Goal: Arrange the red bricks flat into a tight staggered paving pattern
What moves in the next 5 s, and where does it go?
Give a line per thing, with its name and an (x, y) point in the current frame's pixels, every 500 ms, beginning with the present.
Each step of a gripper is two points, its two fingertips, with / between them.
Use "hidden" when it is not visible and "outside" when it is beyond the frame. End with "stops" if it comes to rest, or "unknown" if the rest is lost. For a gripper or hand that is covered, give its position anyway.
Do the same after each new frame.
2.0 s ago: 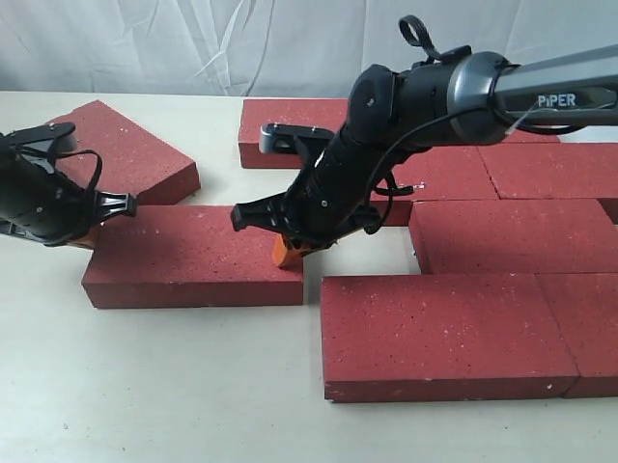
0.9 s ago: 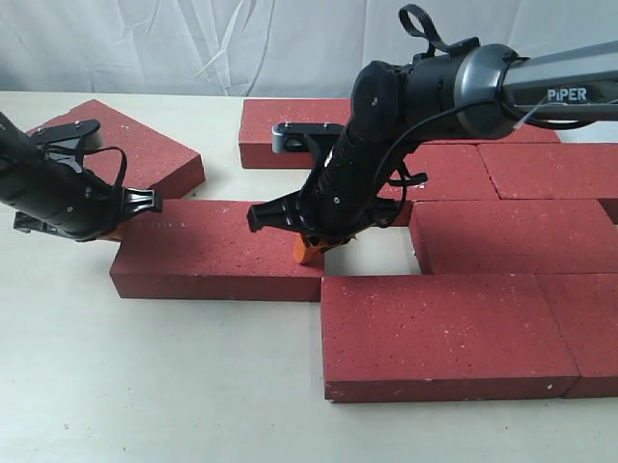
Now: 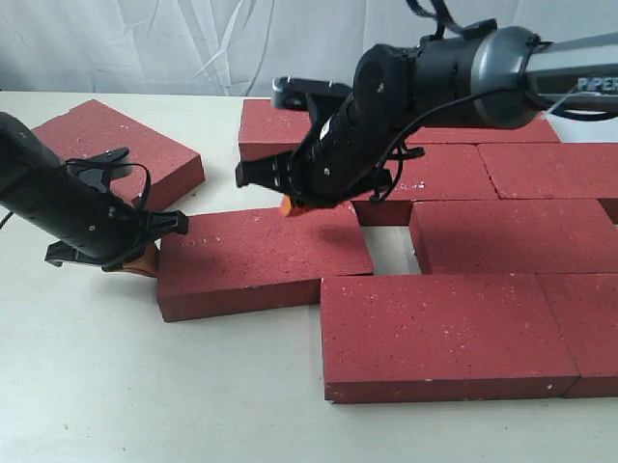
red brick: (265, 259) (270, 256) (276, 252) (277, 251) (291, 251) (314, 249) (324, 249) stops
robot's left gripper: (164, 272)/(165, 272) (163, 267)/(164, 267) (176, 248)/(176, 248) (145, 230)/(146, 230) (182, 249)/(182, 249) (215, 246)/(215, 246) (227, 245)/(227, 245) (206, 223)/(206, 223) (150, 148)/(151, 148) (107, 92)/(107, 92) (100, 142)/(100, 142)
robot's right gripper: (285, 211)/(285, 211) (280, 163)/(280, 163) (287, 167)/(287, 167) (292, 175)/(292, 175) (295, 177)/(295, 177) (295, 178)/(295, 178) (296, 178)/(296, 178) (300, 182)/(300, 182) (302, 188)/(302, 188) (295, 177)/(295, 177) (293, 171)/(293, 171)

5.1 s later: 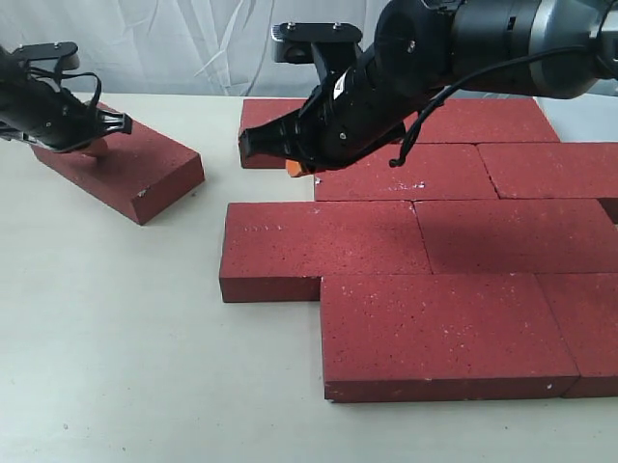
red brick: (116, 159) (115, 173) (118, 186) (118, 186) (118, 186) (119, 186) (124, 184) (132, 190) (133, 192) (134, 192) (140, 186)
robot's left gripper: (100, 149)/(100, 149) (101, 168)/(101, 168) (107, 176)/(107, 176) (43, 94)/(43, 94) (65, 129)/(65, 129) (62, 158)/(62, 158) (62, 171)/(63, 171) (77, 183)/(77, 182) (74, 166)/(74, 166) (75, 177)/(75, 177) (84, 176)/(84, 176)
robot's right gripper: (293, 171)/(293, 171) (296, 180)/(296, 180) (300, 192)/(300, 192) (266, 192)/(266, 192) (166, 183)/(166, 183) (167, 213)/(167, 213) (189, 201)/(189, 201) (188, 169)/(188, 169) (191, 191)/(191, 191) (195, 192)/(195, 192) (204, 182)/(204, 182)

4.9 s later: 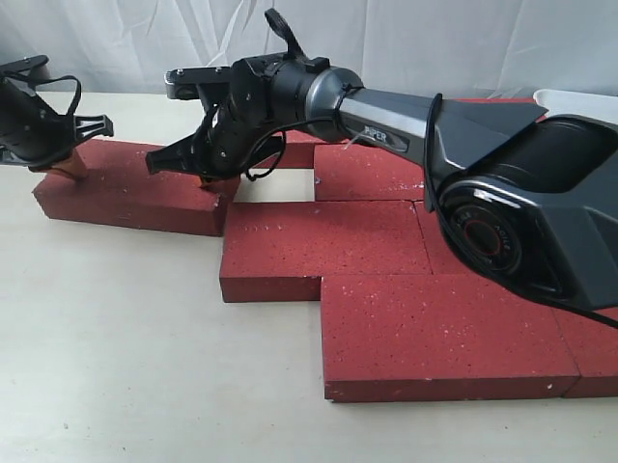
red brick: (139, 186) (142, 183) (147, 180) stops
robot's left gripper: (82, 176)/(82, 175) (87, 175)/(87, 175) (95, 173)/(96, 173) (96, 169)/(96, 169) (94, 170)/(94, 170) (90, 159)/(90, 159) (81, 163)/(82, 163) (81, 164)/(81, 164) (71, 168)/(71, 168) stops
robot's right gripper: (203, 183)/(203, 183) (207, 181)/(207, 181) (217, 173)/(217, 173) (212, 172)/(212, 172) (209, 151)/(209, 151) (190, 203)/(190, 203) (206, 216)/(206, 216) (204, 210)/(204, 210) (224, 180)/(224, 180) (256, 212)/(256, 212) (260, 225)/(260, 225)

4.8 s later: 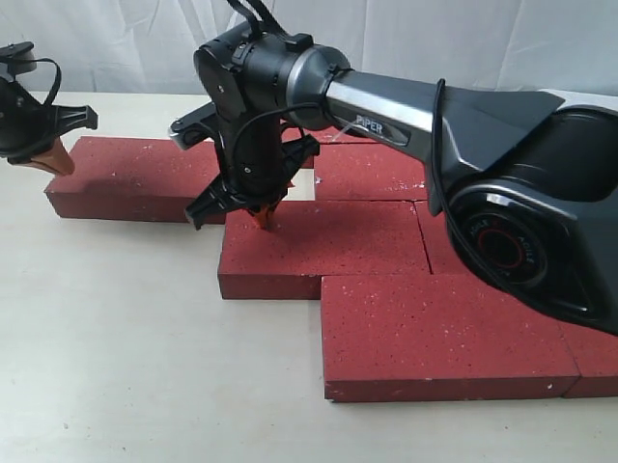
red brick: (148, 178) (148, 178) (148, 178) (151, 179) (169, 181) (198, 182) (208, 182) (219, 182) stops
robot's left gripper: (68, 167)/(68, 167) (70, 164)/(70, 164) (47, 126)/(48, 126) (52, 167)/(52, 167) (80, 172)/(80, 172) (116, 195)/(117, 195) (137, 189)/(138, 189) (142, 186)/(142, 186) (120, 189)/(121, 189) (89, 170)/(90, 169) (137, 189)/(138, 189)
robot's right gripper: (260, 225)/(260, 225) (260, 225)/(260, 225) (252, 188)/(252, 188) (243, 179)/(243, 179) (237, 174)/(237, 174) (230, 161)/(230, 161) (230, 161)/(230, 161) (230, 161)/(230, 161) (230, 161)/(230, 161) (228, 165)/(228, 165) (230, 168)/(230, 168)

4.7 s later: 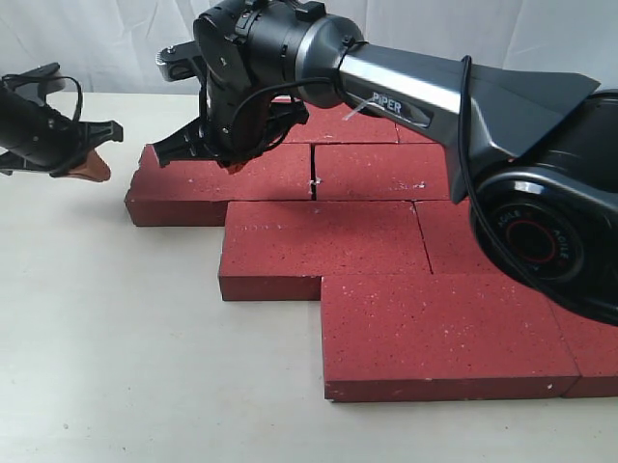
robot's left gripper: (104, 175)/(104, 175) (141, 187)/(141, 187) (142, 190)/(142, 190) (133, 186)/(133, 186) (132, 183)/(132, 183) (126, 181)/(126, 181) (58, 124)/(58, 124) (27, 125)/(27, 125) (49, 134)/(49, 134) (53, 146)/(53, 146) (53, 143)/(54, 143)
robot's right gripper: (230, 168)/(230, 168) (231, 168)/(231, 168) (231, 167)/(231, 167) (231, 167)/(231, 167) (231, 167)/(231, 167) (233, 168)/(233, 168) (228, 193)/(228, 193) (205, 206)/(205, 206) (209, 159)/(209, 159) (315, 150)/(315, 150) (562, 133)/(562, 133)

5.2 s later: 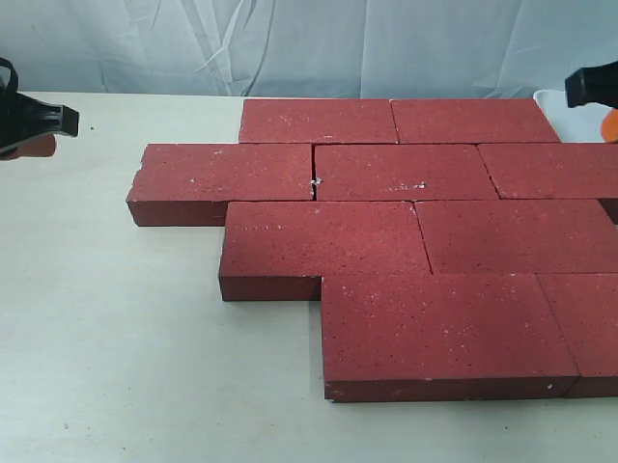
robot's left gripper: (53, 143)/(54, 143) (57, 142)/(58, 142) (58, 142)/(59, 142) (58, 142)/(59, 142) (58, 142)/(59, 141) (59, 141)/(60, 141) (59, 141)/(60, 141) (59, 142)/(60, 142) (59, 142)/(60, 142) (47, 120)/(47, 120) (39, 109)/(40, 109)

